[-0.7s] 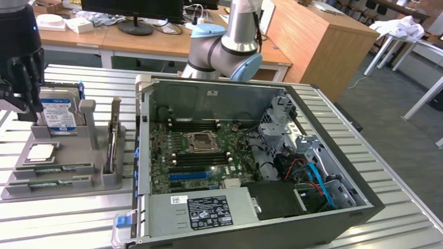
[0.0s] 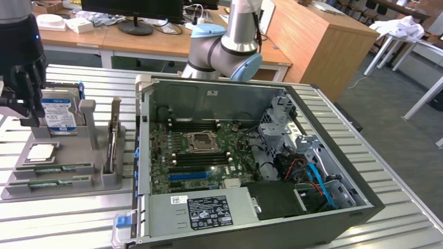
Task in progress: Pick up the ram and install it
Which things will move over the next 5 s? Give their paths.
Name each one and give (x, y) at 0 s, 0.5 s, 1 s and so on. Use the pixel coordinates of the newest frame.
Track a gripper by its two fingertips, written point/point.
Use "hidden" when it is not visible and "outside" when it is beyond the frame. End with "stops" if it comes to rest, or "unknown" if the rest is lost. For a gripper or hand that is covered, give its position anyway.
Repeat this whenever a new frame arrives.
gripper: (37, 117)/(33, 126) (38, 120)/(34, 129) (40, 123)/(35, 131) (41, 126)/(36, 134) (42, 129)/(37, 137) (43, 132)/(39, 140) (44, 135)/(40, 143) (45, 137)/(41, 146) (46, 140)/(42, 148) (47, 142)/(43, 151) (48, 145)/(44, 153)

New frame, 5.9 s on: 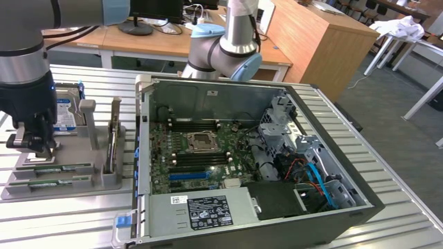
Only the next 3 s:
gripper: (49, 148)/(45, 156) (50, 150)/(46, 158) (50, 152)/(47, 160) (50, 152)/(47, 160) (50, 153)/(46, 162) (49, 156)/(45, 165) (47, 159)/(44, 168)

